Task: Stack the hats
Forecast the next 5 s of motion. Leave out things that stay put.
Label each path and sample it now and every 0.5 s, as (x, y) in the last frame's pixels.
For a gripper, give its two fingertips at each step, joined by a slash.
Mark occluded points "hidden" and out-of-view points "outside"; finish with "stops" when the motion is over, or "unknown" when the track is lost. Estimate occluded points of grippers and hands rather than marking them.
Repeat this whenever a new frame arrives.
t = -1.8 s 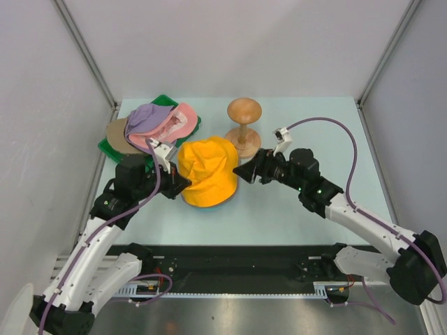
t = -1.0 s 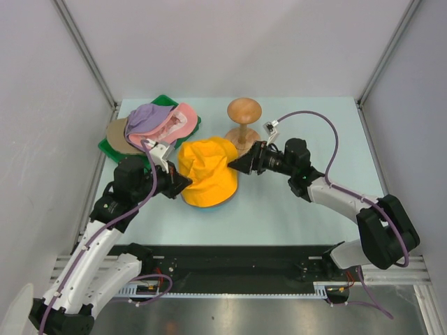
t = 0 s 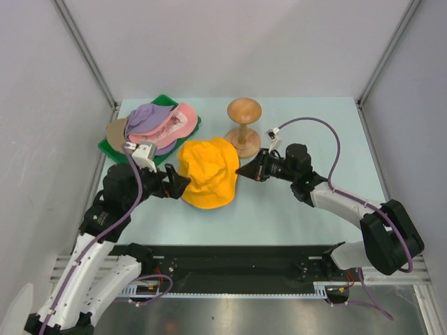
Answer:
robot's left gripper: (168, 174)/(189, 178) (157, 183)/(177, 178) (169, 182)/(179, 178) (174, 182)/(178, 179) (176, 177)/(180, 174) (177, 172)/(181, 169) (177, 172)/(181, 170) (178, 170)/(181, 168) (178, 174)/(182, 171) (158, 160)/(172, 154) (176, 160)/(186, 156)
robot's right gripper: (237, 171)/(237, 171) (239, 173)/(239, 173) (241, 175)/(241, 175) (239, 173)/(245, 173) (235, 149)/(244, 148) (229, 151)/(235, 150) (229, 151)/(229, 151) (230, 154)/(230, 154) (231, 158)/(231, 158) (231, 160)/(233, 160) (229, 162)/(233, 162)

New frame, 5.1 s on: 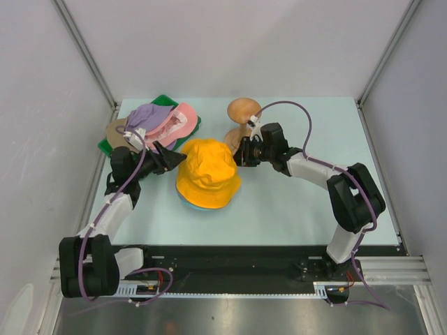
pink bucket hat: (166, 126) (166, 126) (166, 126) (166, 126) (166, 126) (166, 126) (166, 127) (167, 127) (167, 127) (165, 125) (158, 117)
robot's left gripper: (176, 158)/(185, 155) (179, 160)/(184, 157) (182, 160)/(182, 160) (178, 166)/(178, 166) (150, 161)/(168, 154) (123, 154)/(146, 145) (149, 130)/(172, 130) (166, 108)/(182, 109) (175, 110)/(183, 110) (177, 105)/(177, 105) (155, 73)/(155, 73)
robot's right gripper: (229, 163)/(233, 163) (229, 163)/(233, 163) (230, 164)/(232, 164) (231, 165)/(231, 165) (237, 156)/(244, 156) (251, 147)/(260, 147) (258, 141)/(268, 142) (275, 128)/(284, 131) (277, 128)/(286, 132) (278, 125)/(287, 129) (273, 113)/(282, 115)

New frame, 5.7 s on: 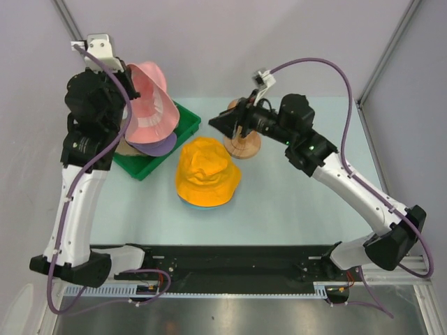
pink bucket hat: (149, 105) (155, 120) (163, 121) (188, 106) (204, 108) (200, 131) (202, 149) (208, 156) (209, 159) (208, 163) (206, 166)
robot's left gripper: (129, 67)/(129, 67) (134, 88)/(134, 88) (142, 101)/(142, 101) (167, 85)/(167, 85) (182, 117)/(182, 117) (152, 141)/(178, 146) (158, 185)/(177, 187) (178, 189)/(189, 181) (181, 179)/(186, 170) (183, 172)/(185, 169) (180, 178)/(180, 178)
robot's right gripper: (210, 121)/(220, 114) (176, 143)/(188, 133) (179, 129)/(179, 129) (215, 81)/(215, 81) (223, 120)/(223, 120) (216, 145)/(216, 145) (218, 168)/(218, 168) (230, 176)/(230, 176) (231, 185)/(237, 182) (229, 197)/(245, 188) (240, 208)/(258, 197)

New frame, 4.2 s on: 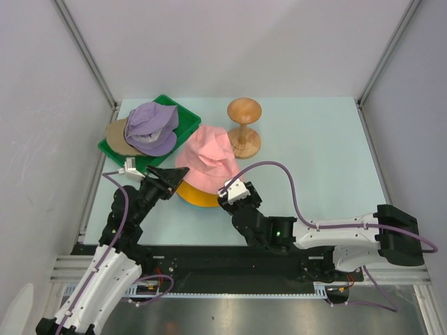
pink bucket hat: (209, 161) (207, 165) (206, 168) (205, 169) (205, 170) (205, 170) (204, 170) (206, 168) stops
robot's left gripper: (184, 175)/(187, 168) (181, 172)/(181, 172) (179, 181)/(179, 181) (177, 182)/(177, 182) (177, 181)/(177, 181) (176, 181)/(176, 181) (176, 180)/(176, 180) (178, 177)/(178, 177) (174, 179)/(175, 178) (171, 161)/(178, 158) (154, 152)/(173, 144)
robot's right gripper: (229, 190)/(243, 183) (232, 213)/(249, 201) (246, 171)/(262, 167) (236, 156)/(245, 156) (234, 157)/(241, 158) (232, 156)/(234, 156) (235, 162)/(235, 162) (237, 162)/(237, 162) (237, 164)/(237, 164) (223, 182)/(224, 182) (240, 169)/(249, 166)

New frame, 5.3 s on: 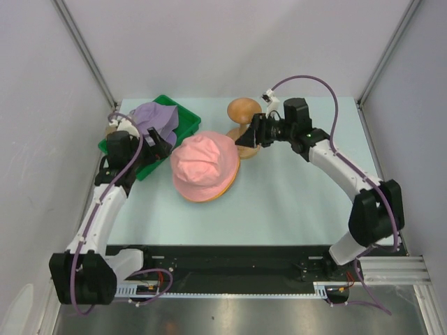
purple bucket hat: (152, 121) (152, 121) (152, 121) (152, 121) (152, 121) (152, 121) (152, 121) (152, 121) (154, 122) (160, 120) (161, 114)
robot's left gripper: (150, 153)/(170, 145) (160, 183)/(177, 173) (170, 184)/(179, 177) (171, 181)/(179, 175) (167, 183)/(178, 176) (122, 134)/(147, 127) (141, 128)/(164, 133) (142, 125)/(163, 132) (145, 123)/(145, 123) (143, 99)/(143, 99) (146, 86)/(146, 86)
robot's right gripper: (236, 143)/(244, 141) (228, 141)/(235, 140) (228, 145)/(228, 145) (232, 153)/(232, 153) (233, 162)/(233, 162) (243, 163)/(254, 163) (255, 147)/(265, 149) (253, 138)/(262, 141) (255, 134)/(264, 137) (237, 115)/(246, 116) (201, 112)/(212, 108)

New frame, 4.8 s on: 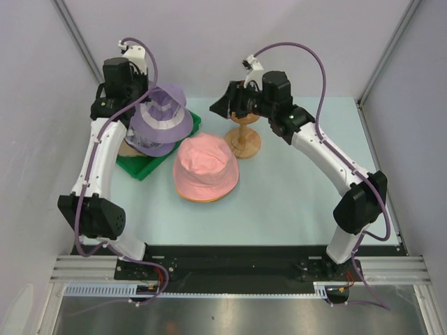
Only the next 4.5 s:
purple bucket hat: (161, 114) (160, 112) (162, 114) (165, 115) (183, 106) (206, 112) (202, 125) (207, 152) (212, 160) (212, 161)
robot's left gripper: (144, 88)/(144, 88) (144, 85)/(144, 85) (152, 94)/(152, 94) (154, 100)/(154, 100) (167, 91)/(167, 91) (188, 115)/(188, 115) (160, 136)/(184, 145) (157, 181)/(177, 181) (175, 181)/(183, 172) (182, 169)/(185, 165)
robot's right gripper: (211, 108)/(221, 106) (187, 124)/(198, 117) (186, 128)/(200, 119) (194, 123)/(205, 115) (207, 104)/(207, 104) (229, 108)/(229, 108) (223, 141)/(223, 141) (222, 177)/(222, 177) (229, 188)/(229, 188) (228, 190)/(228, 190)

